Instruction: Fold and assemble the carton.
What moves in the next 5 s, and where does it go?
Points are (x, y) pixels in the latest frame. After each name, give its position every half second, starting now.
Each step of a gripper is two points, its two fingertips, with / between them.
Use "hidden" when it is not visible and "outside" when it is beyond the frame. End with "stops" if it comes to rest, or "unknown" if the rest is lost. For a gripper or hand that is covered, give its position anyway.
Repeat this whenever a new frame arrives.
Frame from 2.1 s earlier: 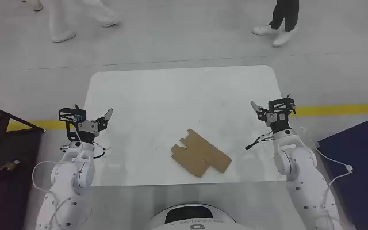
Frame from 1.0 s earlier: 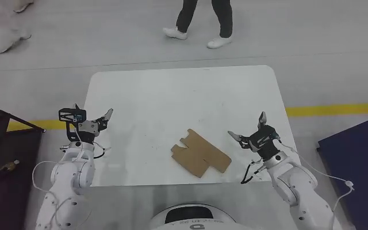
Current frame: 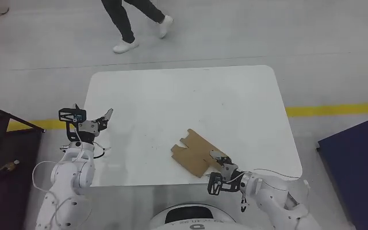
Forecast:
brown cardboard carton: (201, 154) (200, 153) (200, 153) (198, 149) (199, 133) (179, 131) (169, 122) (180, 110) (188, 102) (187, 101) (175, 110)
left gripper: (112, 109)/(76, 104) (112, 109)/(76, 104) (112, 109)/(76, 104) (112, 109)/(76, 104) (112, 109)/(76, 104) (112, 109)/(76, 104) (115, 108)/(79, 103) (134, 113)/(106, 105) (154, 116)/(138, 107) (154, 108)/(145, 104) (162, 114)/(159, 118)
right gripper: (210, 152)/(207, 174) (215, 151)/(216, 157) (219, 149)/(220, 153) (217, 143)/(218, 147) (220, 131)/(219, 135) (199, 132)/(199, 136) (186, 131)/(187, 133) (188, 130)/(190, 128) (191, 128)/(193, 125) (189, 129)/(193, 126) (182, 137)/(185, 134)

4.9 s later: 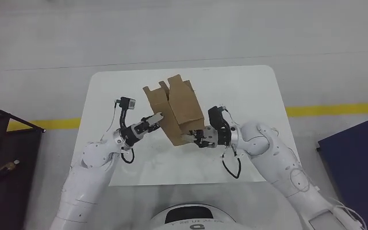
brown cardboard carton: (175, 110) (175, 111) (162, 94) (160, 90) (155, 84) (158, 87) (161, 95) (164, 103) (158, 98) (165, 107) (168, 113)
left gripper: (162, 114)/(158, 119) (164, 113)/(162, 116) (152, 95)/(151, 99) (149, 91)/(149, 94) (143, 85)/(145, 88) (147, 86)/(151, 90) (159, 106)/(161, 106) (162, 115)/(164, 114) (156, 109)/(158, 108) (154, 103)/(157, 108) (155, 109)/(155, 113)
right gripper: (182, 137)/(185, 134) (183, 137)/(186, 133) (198, 133)/(201, 118) (206, 135)/(213, 113) (206, 135)/(213, 113) (206, 135)/(213, 113) (210, 122)/(224, 98) (210, 119)/(227, 96) (210, 121)/(225, 98) (211, 121)/(218, 102) (211, 113)/(216, 102)

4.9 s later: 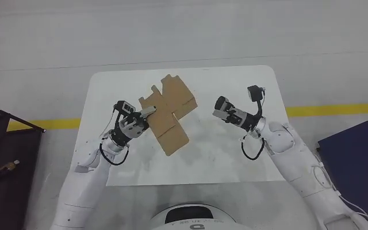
brown cardboard carton: (169, 113) (165, 114) (162, 114) (163, 115) (170, 115) (170, 117) (169, 120) (169, 121) (171, 120) stops
left gripper: (155, 108)/(155, 112) (154, 111)/(153, 114) (154, 113)/(151, 115) (155, 113)/(152, 116) (139, 112)/(141, 117) (145, 110)/(148, 117) (151, 108)/(154, 118) (157, 106)/(160, 119) (149, 105)/(156, 123) (135, 104)/(146, 127) (144, 108)/(152, 127)
right gripper: (213, 113)/(219, 101) (200, 112)/(204, 106) (187, 115)/(189, 111) (184, 118)/(186, 116) (187, 117)/(190, 116) (186, 120)/(187, 118) (184, 123)/(185, 120) (182, 127)/(183, 124) (184, 127)/(185, 124) (190, 124)/(191, 121) (190, 125)/(191, 123)

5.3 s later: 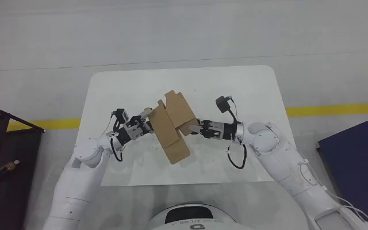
brown cardboard carton: (173, 125) (173, 124) (173, 124) (173, 122) (171, 120) (171, 120) (172, 121) (173, 123) (173, 124) (175, 122) (186, 109)
left gripper: (151, 109)/(159, 123) (152, 111)/(157, 121) (153, 113)/(156, 119) (153, 113)/(155, 116) (151, 112)/(152, 114) (151, 112)/(152, 114) (152, 112)/(153, 115) (154, 114)/(154, 116) (155, 115)/(155, 118) (155, 117)/(155, 121) (152, 116)/(155, 129)
right gripper: (189, 127)/(190, 124) (188, 128)/(191, 122) (186, 129)/(191, 121) (189, 128)/(194, 119) (208, 120)/(204, 116) (205, 117)/(201, 113) (198, 119)/(194, 119) (190, 121)/(186, 128) (184, 124)/(183, 131) (183, 125)/(184, 131) (193, 112)/(194, 118)

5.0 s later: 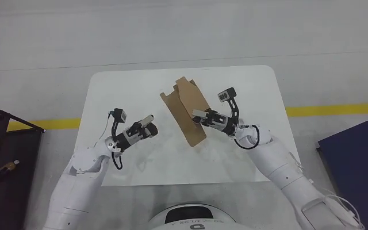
brown cardboard carton: (186, 109) (182, 120) (182, 118) (184, 116) (181, 117) (188, 120) (198, 122) (198, 120) stops
left gripper: (152, 116)/(155, 129) (163, 118)/(164, 131) (156, 114)/(159, 128) (154, 114)/(157, 128) (141, 109)/(150, 124) (140, 110)/(150, 125) (142, 112)/(152, 127) (167, 114)/(173, 128) (169, 107)/(176, 121) (170, 103)/(177, 116) (175, 100)/(179, 114)
right gripper: (193, 112)/(194, 118) (179, 130)/(181, 136) (185, 125)/(186, 131) (183, 118)/(184, 123) (184, 120)/(188, 125) (198, 118)/(199, 123) (214, 115)/(211, 120) (212, 111)/(209, 117) stops

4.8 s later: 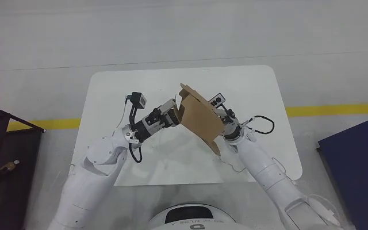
brown cardboard carton: (200, 118) (197, 122) (194, 126) (197, 122) (199, 124) (195, 127) (193, 130) (193, 125) (194, 113) (193, 117) (193, 121)
left gripper: (174, 100)/(180, 114) (175, 100)/(178, 115) (174, 103)/(178, 117) (170, 106)/(176, 119) (175, 107)/(179, 121) (179, 110)/(182, 123) (173, 110)/(178, 123) (150, 101)/(158, 120) (145, 103)/(155, 122) (157, 104)/(164, 121) (168, 105)/(172, 121)
right gripper: (213, 110)/(210, 116) (210, 115)/(207, 120) (205, 118)/(203, 123) (210, 114)/(208, 119) (211, 117)/(209, 122) (206, 120)/(205, 125) (203, 121)/(202, 126) (204, 121)/(202, 124) (210, 125)/(206, 118) (210, 128)/(206, 121) (209, 131)/(205, 124)

